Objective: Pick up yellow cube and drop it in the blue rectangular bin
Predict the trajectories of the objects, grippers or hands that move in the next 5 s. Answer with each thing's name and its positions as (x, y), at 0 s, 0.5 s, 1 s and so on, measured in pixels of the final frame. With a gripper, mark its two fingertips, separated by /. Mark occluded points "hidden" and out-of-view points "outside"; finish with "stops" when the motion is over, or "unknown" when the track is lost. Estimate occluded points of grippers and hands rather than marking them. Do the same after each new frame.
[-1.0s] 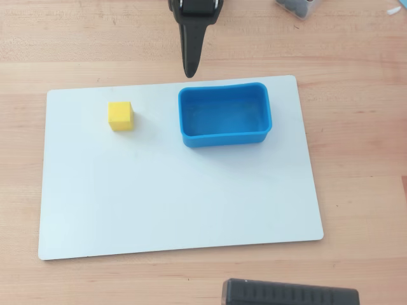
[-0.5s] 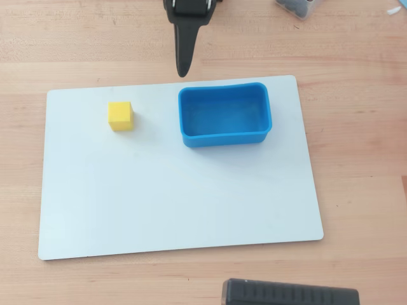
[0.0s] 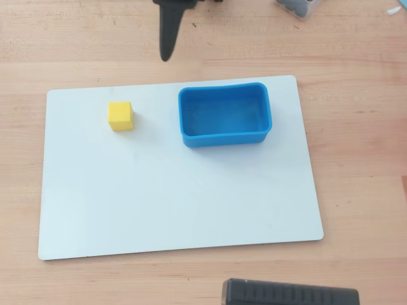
yellow cube: (121, 116) (121, 116) (121, 116) (121, 116) (121, 117) (120, 118) (120, 118) (132, 115) (178, 108) (215, 115) (245, 120)
gripper: (165, 62)/(165, 62) (140, 61)/(140, 61) (121, 78)/(121, 78) (115, 92)/(115, 92) (116, 98)/(116, 117) (124, 110)/(124, 130) (128, 116)/(129, 132) (134, 115)/(134, 127) (196, 105)/(200, 118) (237, 96)/(244, 107) (236, 95)/(243, 109)

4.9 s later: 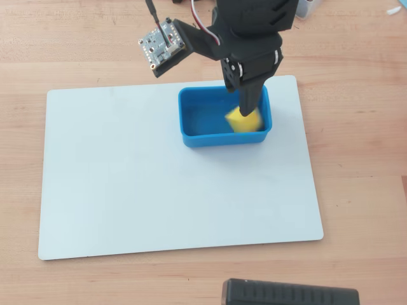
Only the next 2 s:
gripper: (235, 96)/(242, 108) (218, 83)/(219, 86) (176, 71)/(176, 71) (171, 76)/(171, 76) (169, 78)/(169, 78)

